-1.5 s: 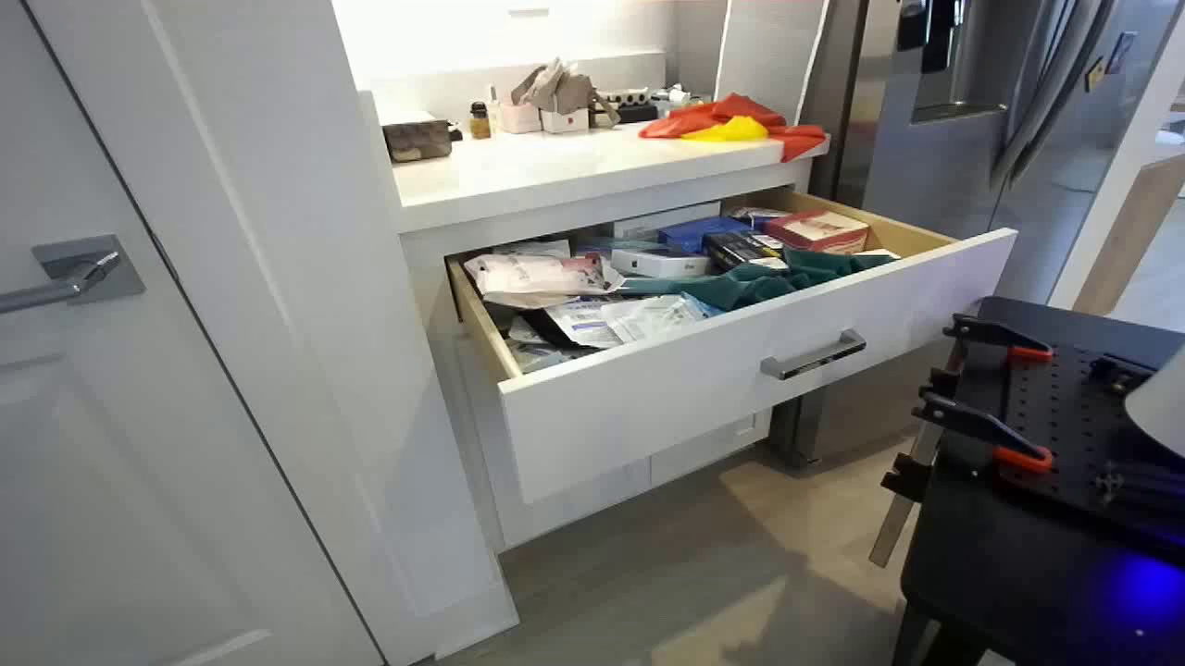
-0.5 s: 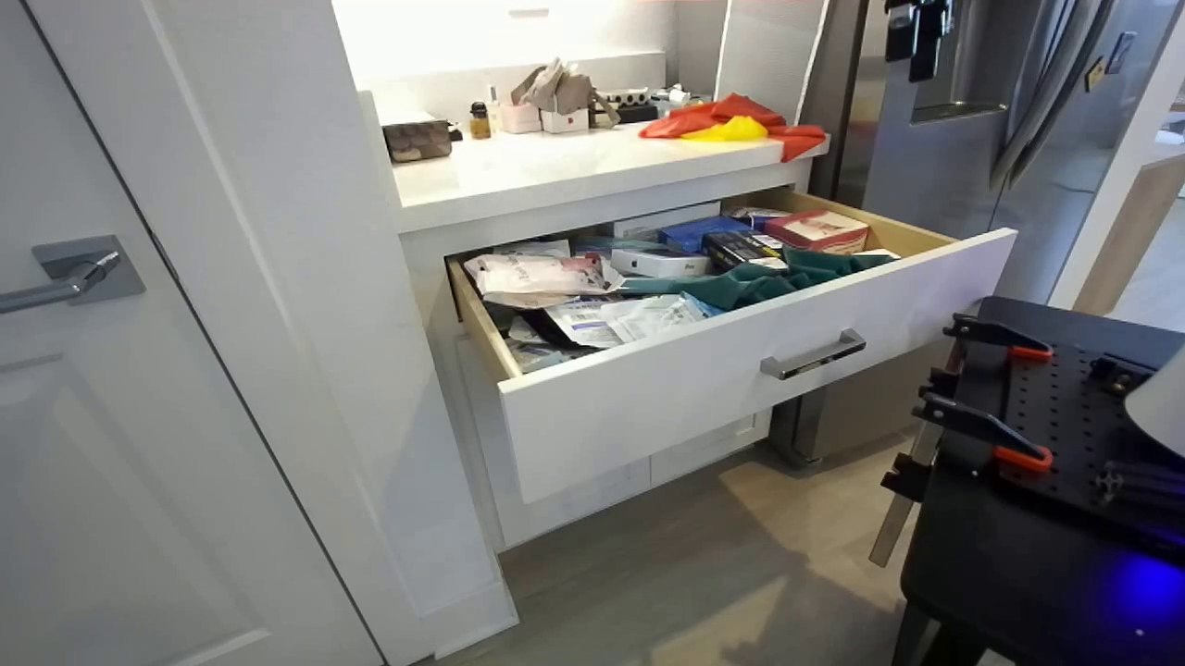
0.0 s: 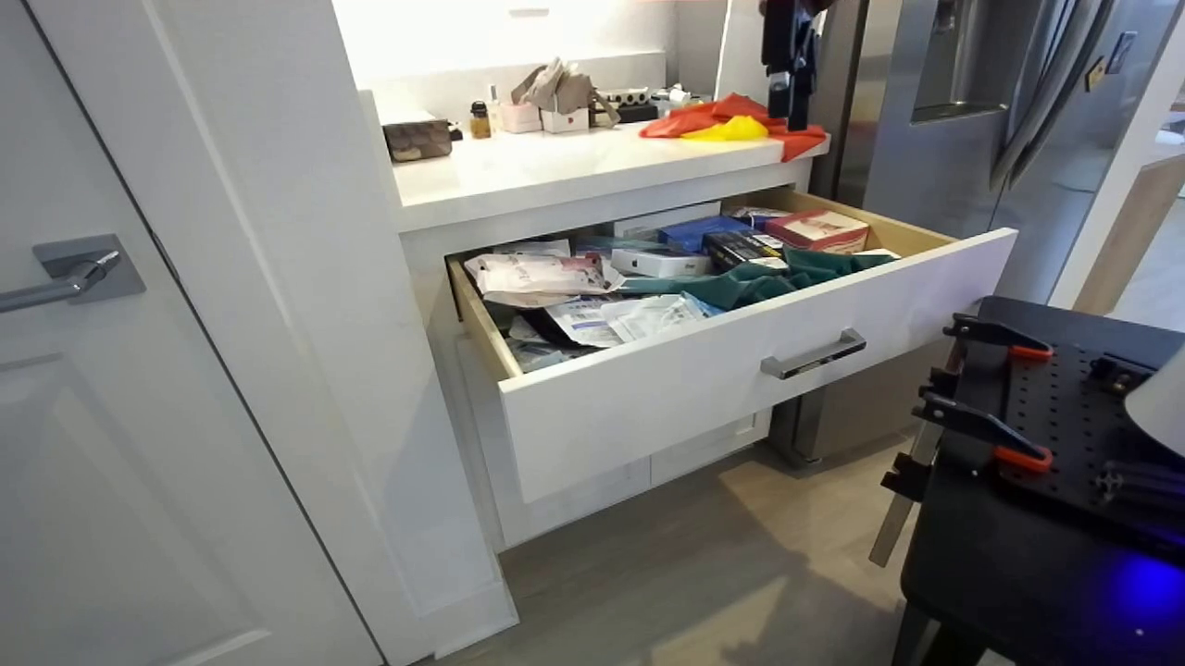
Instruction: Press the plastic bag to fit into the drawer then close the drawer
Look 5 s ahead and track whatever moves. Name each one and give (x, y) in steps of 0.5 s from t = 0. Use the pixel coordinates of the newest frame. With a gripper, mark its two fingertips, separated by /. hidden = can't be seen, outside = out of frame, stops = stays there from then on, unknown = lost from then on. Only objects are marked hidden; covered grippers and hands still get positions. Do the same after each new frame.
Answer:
gripper: (794, 131)/(779, 119) (691, 159)/(676, 151) (630, 185)/(618, 184) (598, 201)/(591, 205) (561, 216)/(554, 226) (536, 230)/(534, 237) (503, 242)/(502, 242) (496, 277)/(496, 277) (526, 292)/(526, 293) (563, 292)/(563, 292) (574, 273)/(574, 273)

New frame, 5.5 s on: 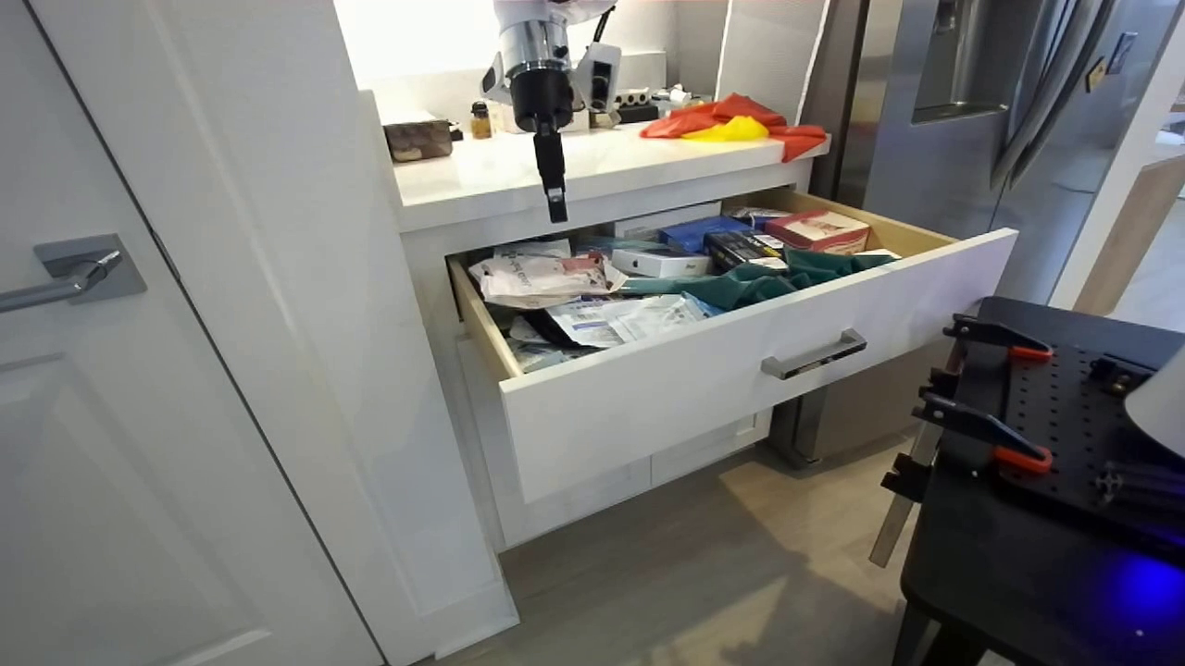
gripper: (559, 223)/(559, 222) (530, 255)/(530, 255) (511, 297)/(511, 297) (512, 317)/(512, 317) (517, 316)/(517, 316) (536, 310)/(536, 310) (559, 290)/(559, 290) (554, 250)/(555, 250) (534, 215)/(535, 214) (521, 138)/(521, 138) (596, 54)/(596, 54)

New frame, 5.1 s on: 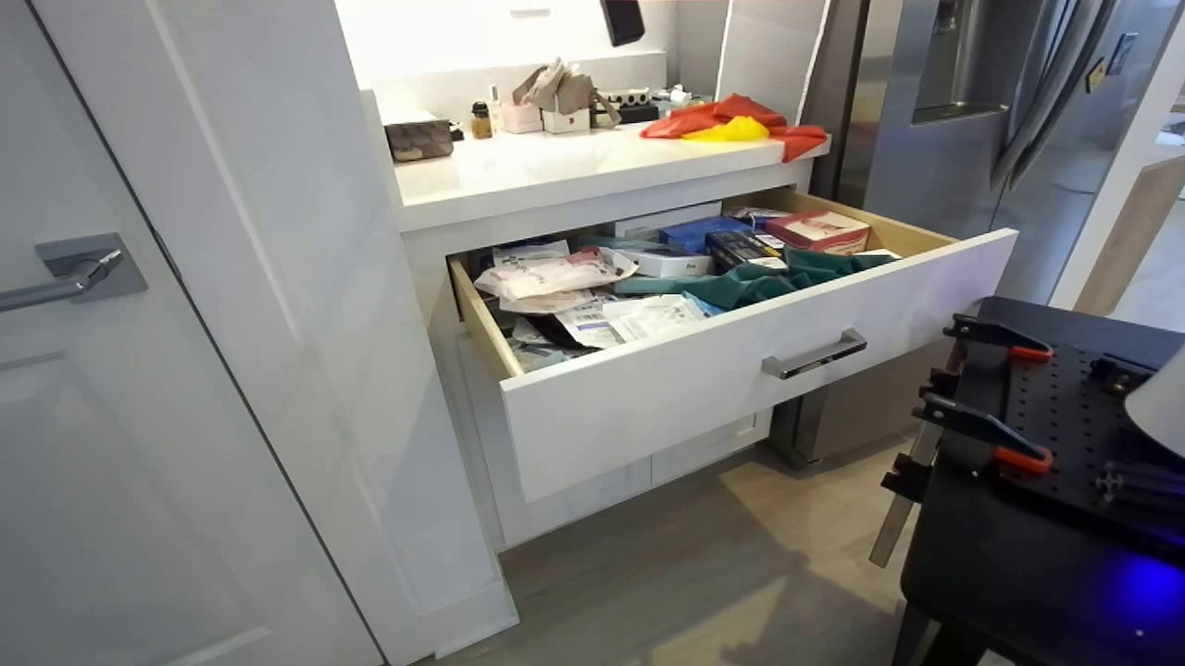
pink and white plastic bag: (554, 276) (554, 276) (554, 276) (554, 276) (554, 276) (554, 276) (552, 274) (541, 262) (530, 253) stops
white drawer with metal handle: (722, 322) (722, 322) (722, 322) (722, 322) (722, 322) (722, 322) (721, 321) (706, 311) (690, 299) (683, 295) (679, 292)
gripper: (630, 41)/(630, 40) (784, 106)/(784, 106) (898, 214)/(899, 214) (922, 315)/(923, 315) (915, 379)/(916, 380) (891, 379)/(892, 380) (850, 358)/(850, 359) (797, 336)/(797, 336) (768, 313)/(768, 313) (768, 288)/(768, 289) (764, 278)/(763, 278)

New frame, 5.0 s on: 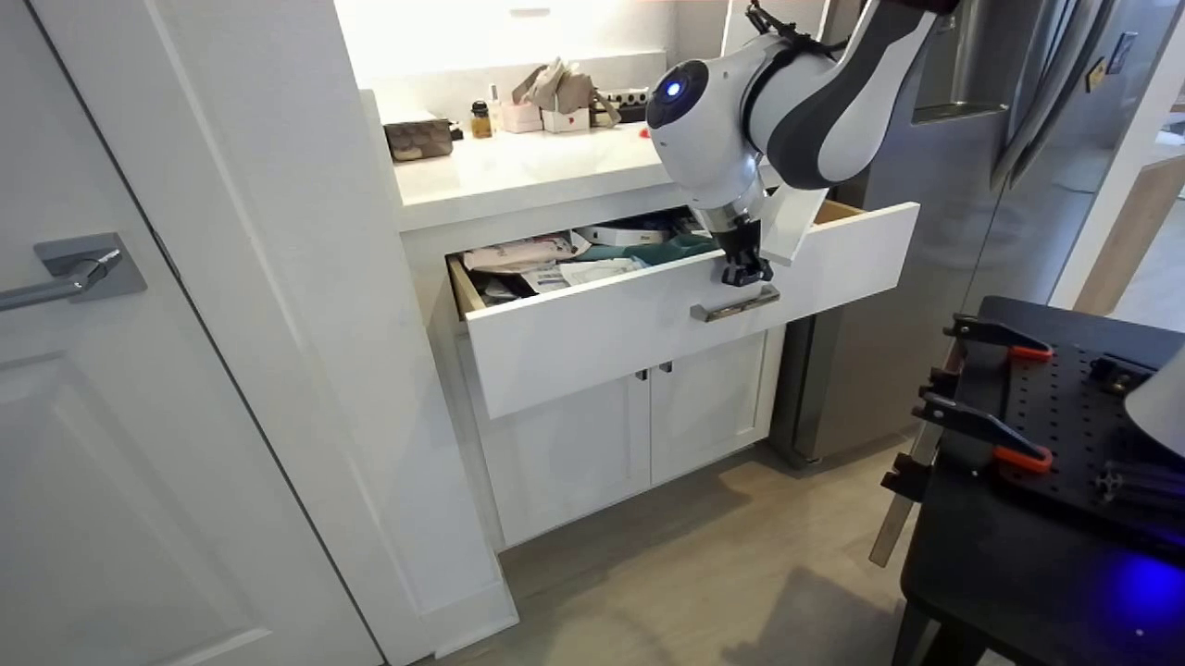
white drawer with metal handle: (679, 292) (674, 289) (667, 284) (662, 280) (654, 275) (645, 269) (636, 263) (631, 259) stops
gripper: (764, 278)/(763, 278) (754, 274)/(754, 274) (751, 266)/(750, 266) (750, 253)/(750, 253) (748, 247)/(748, 247) (752, 254)/(752, 254) (737, 250)/(737, 250) (725, 244)/(725, 245) stops

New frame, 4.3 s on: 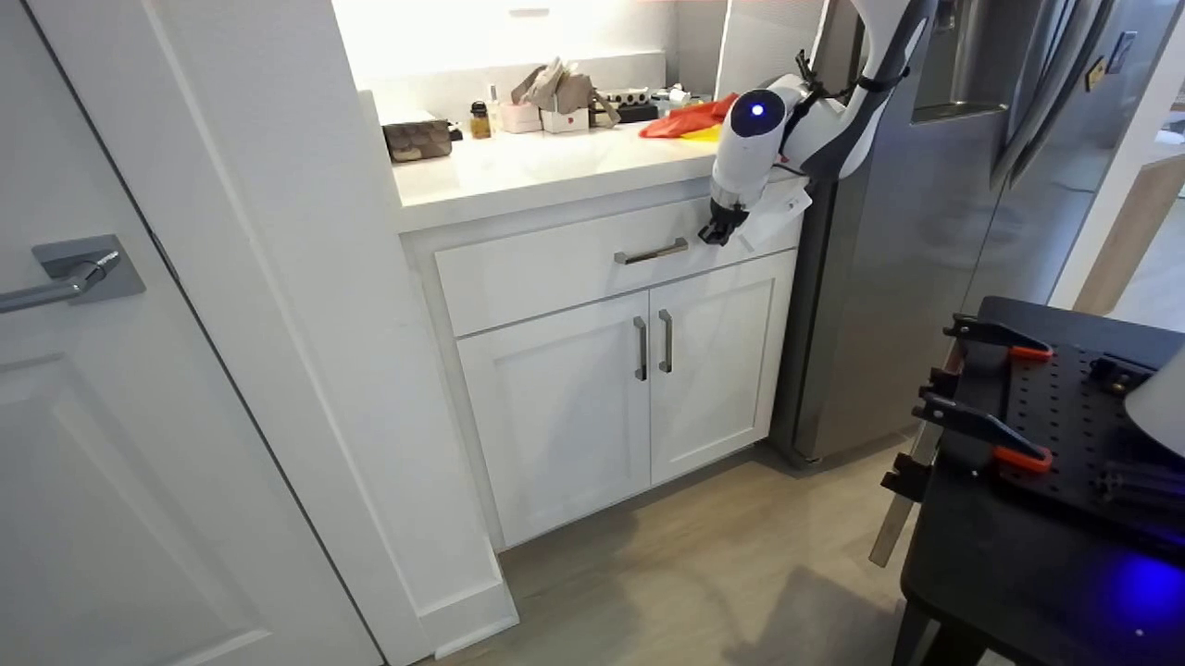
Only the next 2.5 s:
gripper: (720, 242)/(720, 242) (720, 242)/(720, 242) (720, 240)/(705, 253) (718, 217)/(688, 240) (674, 187)/(635, 207) (667, 73)/(620, 97)

